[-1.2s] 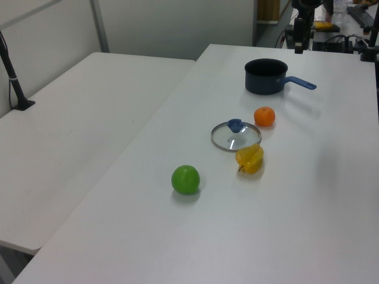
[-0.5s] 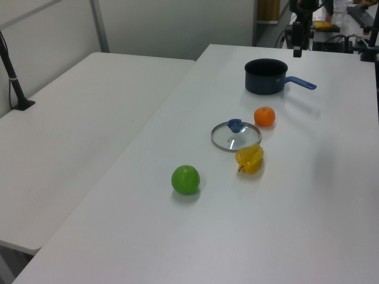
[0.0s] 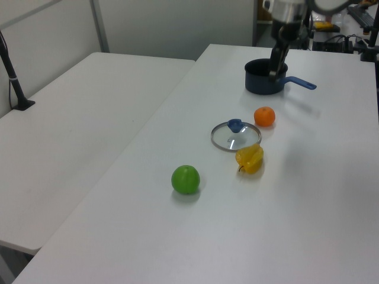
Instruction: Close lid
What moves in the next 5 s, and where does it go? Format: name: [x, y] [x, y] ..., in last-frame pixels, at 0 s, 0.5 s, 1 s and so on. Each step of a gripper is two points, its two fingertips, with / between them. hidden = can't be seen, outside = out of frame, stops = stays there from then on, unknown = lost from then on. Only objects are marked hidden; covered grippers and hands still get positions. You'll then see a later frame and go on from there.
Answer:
glass lid with blue knob: [236, 135] [236, 135] [236, 135] [236, 135] [234, 134] [230, 122] [239, 86] [254, 65] [266, 61] [264, 65] [265, 66]
gripper: [279, 68]/[273, 81] [255, 102]/[249, 115] [243, 117]/[236, 131] [241, 122]/[235, 134] [239, 124]/[234, 133] [236, 112]/[229, 121] [244, 69]/[235, 77] [265, 50]/[256, 57] [272, 51]/[263, 57] [269, 55]/[260, 61] [272, 56]/[263, 62]

